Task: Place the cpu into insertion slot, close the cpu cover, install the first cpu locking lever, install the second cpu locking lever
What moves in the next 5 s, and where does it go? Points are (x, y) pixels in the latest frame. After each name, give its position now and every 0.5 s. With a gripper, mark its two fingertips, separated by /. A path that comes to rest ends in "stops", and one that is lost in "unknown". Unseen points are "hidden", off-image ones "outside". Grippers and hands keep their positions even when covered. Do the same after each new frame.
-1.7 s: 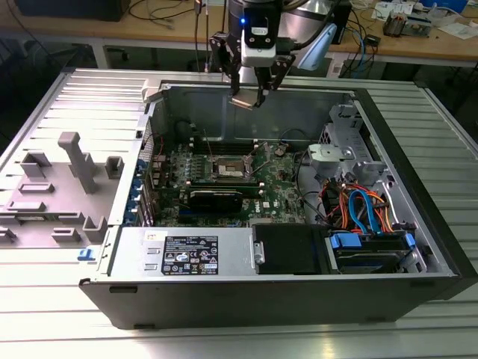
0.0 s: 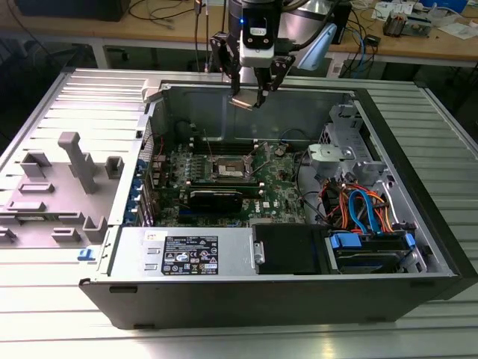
silver CPU chip: (245, 99) (245, 100) (245, 100) (245, 101) (245, 102) (245, 104) (244, 105) (244, 107) (243, 109) (242, 112) (242, 115)
gripper: (258, 103)/(237, 95) (259, 105)/(238, 95) (259, 106)/(239, 96) (258, 107)/(240, 96) (258, 108)/(240, 96) (257, 109)/(239, 98) (257, 112)/(239, 101) (256, 114)/(238, 103) (254, 117)/(238, 104) (253, 119)/(237, 107) (252, 123)/(237, 110)

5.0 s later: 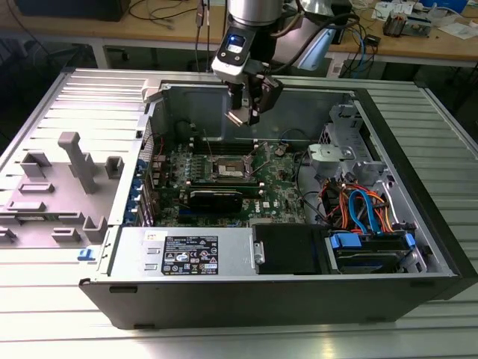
silver CPU chip: (242, 115) (242, 116) (241, 117) (241, 118) (241, 118) (241, 119) (241, 120) (241, 122) (240, 124) stops
gripper: (252, 123)/(237, 110) (251, 125)/(237, 112) (250, 126)/(237, 113) (250, 127)/(238, 113) (250, 127)/(237, 113) (250, 127)/(237, 114) (249, 129)/(238, 115) (249, 130)/(238, 116) (248, 133)/(238, 119) (248, 135)/(238, 121) (248, 137)/(239, 123)

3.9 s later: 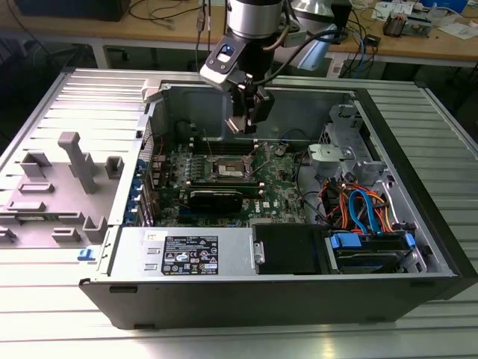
silver CPU chip: (240, 123) (240, 125) (240, 127) (239, 129) (239, 131) (239, 133) (238, 135) stops
gripper: (248, 132)/(238, 118) (248, 135)/(238, 121) (248, 137)/(238, 123) (247, 138)/(239, 123) (246, 140)/(239, 125) (246, 143)/(239, 128) (245, 145)/(239, 130) stops

